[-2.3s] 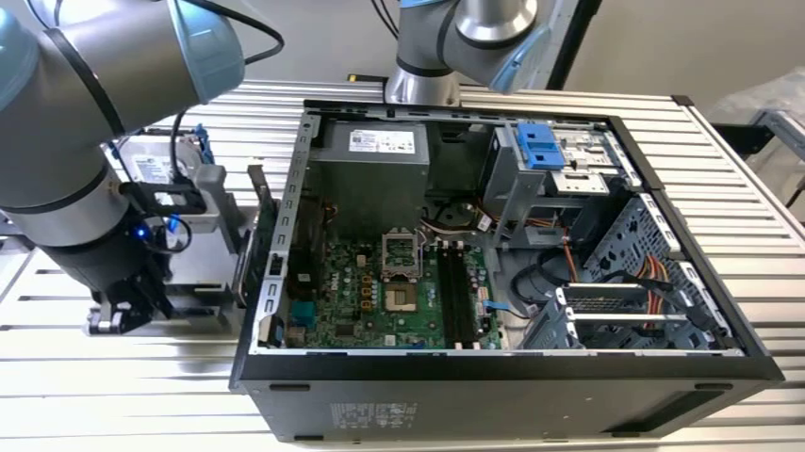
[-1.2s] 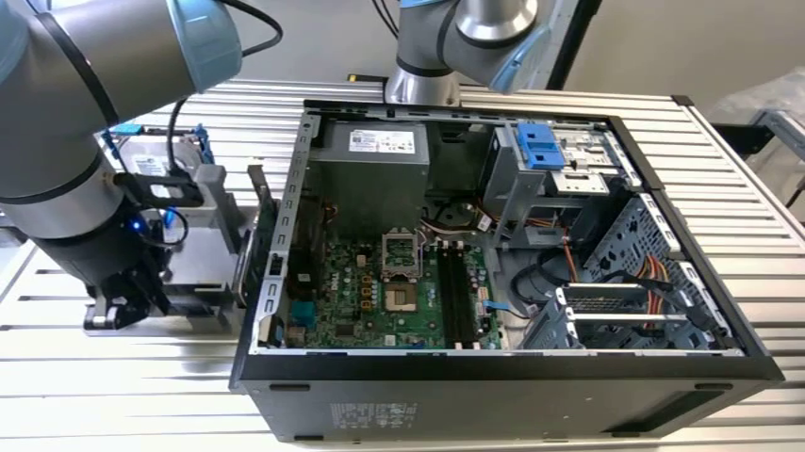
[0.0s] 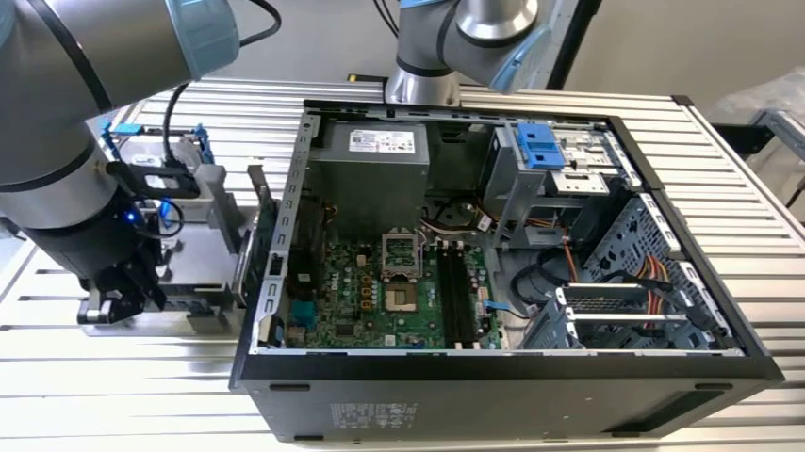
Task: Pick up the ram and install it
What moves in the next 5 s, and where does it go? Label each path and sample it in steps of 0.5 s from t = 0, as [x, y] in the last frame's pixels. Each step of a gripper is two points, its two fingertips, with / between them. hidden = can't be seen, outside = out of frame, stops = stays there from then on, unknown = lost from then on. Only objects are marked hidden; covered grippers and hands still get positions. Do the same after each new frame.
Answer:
RAM stick: [147, 304] [146, 302] [144, 301] [141, 299] [139, 297] [136, 295] [133, 292] [129, 288] [125, 284] [121, 280] [118, 276]
gripper: [154, 306]/[154, 306] [153, 305]/[153, 305] [152, 303]/[152, 303] [151, 301]/[151, 301] [149, 299]/[149, 299] [147, 296]/[147, 296] [145, 293]/[145, 293] [142, 290]/[142, 290] [139, 286]/[139, 286] [136, 282]/[136, 282] [133, 277]/[133, 277]

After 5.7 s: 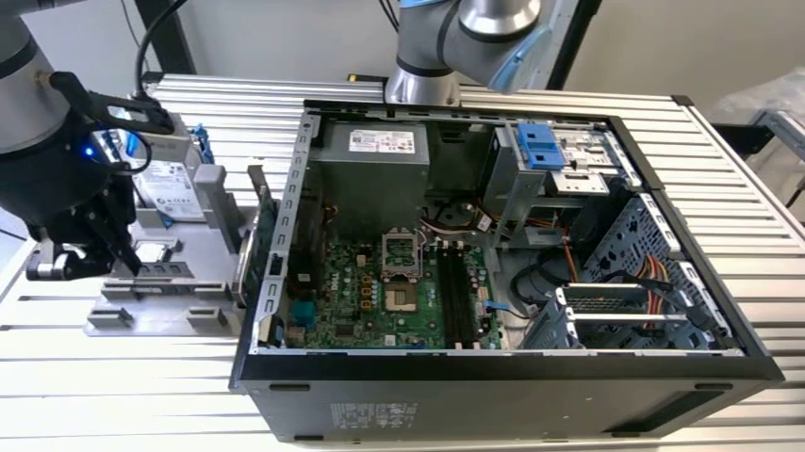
RAM stick: [113, 270] [109, 265] [106, 262] [102, 256] [98, 250] [94, 247] [94, 246] [93, 244] [91, 243] [90, 240] [87, 237]
gripper: [128, 271]/[128, 271] [125, 266]/[125, 266] [121, 261]/[121, 261] [118, 257]/[118, 257] [114, 252]/[114, 252] [111, 247]/[111, 247] [109, 245]/[109, 245] [109, 245]/[109, 245] [108, 243]/[108, 243] [106, 241]/[106, 241] [104, 237]/[104, 237]

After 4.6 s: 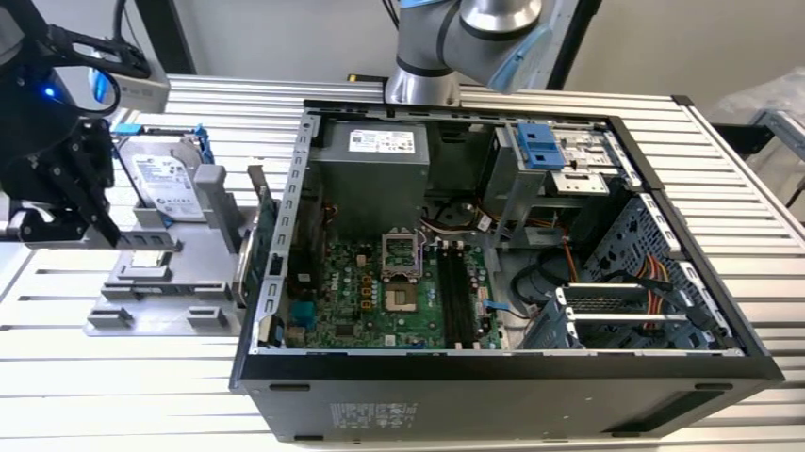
RAM stick: [89, 240] [87, 236] [84, 231] [81, 226] [79, 222] [78, 218] [76, 215] [76, 213] [80, 213] [87, 212] [96, 212]
gripper: [106, 241]/[106, 241] [103, 236]/[103, 236] [99, 231]/[99, 231] [95, 225]/[95, 225] [93, 222]/[93, 222] [90, 218]/[90, 218] [88, 214]/[88, 214] [87, 213]/[87, 213] [89, 212]/[89, 212] [99, 213]/[99, 213] [108, 213]/[108, 213]

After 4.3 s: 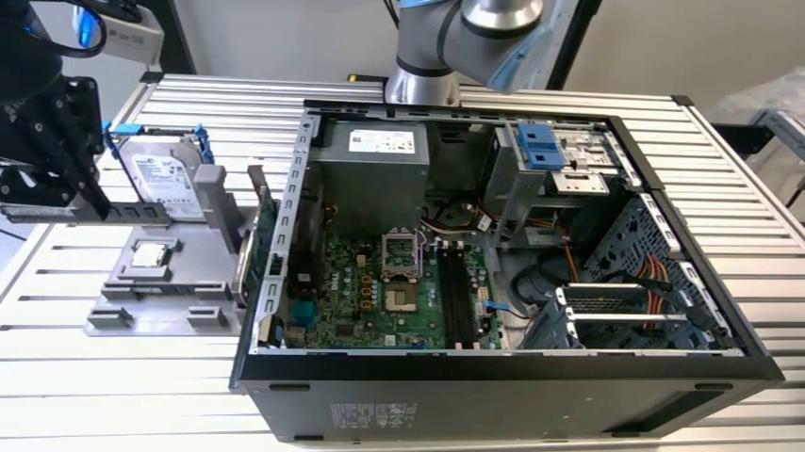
RAM stick: [83, 212] [92, 212] [102, 211] [111, 211] [122, 211] [134, 210] [146, 210] [157, 210] [167, 210] [176, 210] [186, 211]
gripper: [95, 213]/[95, 213] [105, 213]/[105, 213] [112, 212]/[112, 212] [121, 211]/[121, 211] [134, 210]/[134, 210] [146, 210]/[146, 210] [159, 210]/[159, 210] [172, 210]/[172, 210] [183, 210]/[183, 210] [193, 210]/[193, 210] [202, 210]/[202, 210]

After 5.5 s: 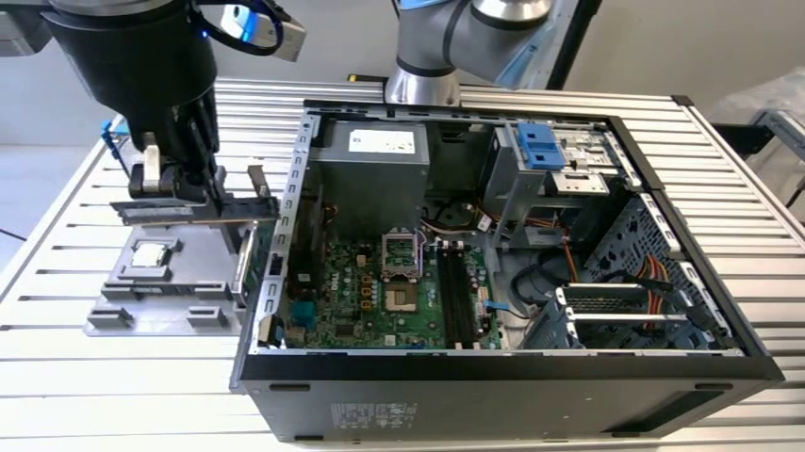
RAM stick: [195, 211] [203, 211] [213, 211] [223, 211] [232, 210] [241, 208] [249, 206] [257, 205] [260, 204] [272, 203] [289, 203]
gripper: [210, 210]/[210, 210] [218, 210]/[218, 210] [228, 210]/[228, 210] [240, 211]/[240, 211] [250, 210]/[250, 210] [258, 207]/[258, 207] [265, 204]/[265, 204] [271, 204]/[271, 204] [275, 204]/[275, 204] [284, 204]/[284, 204] [302, 204]/[302, 204]

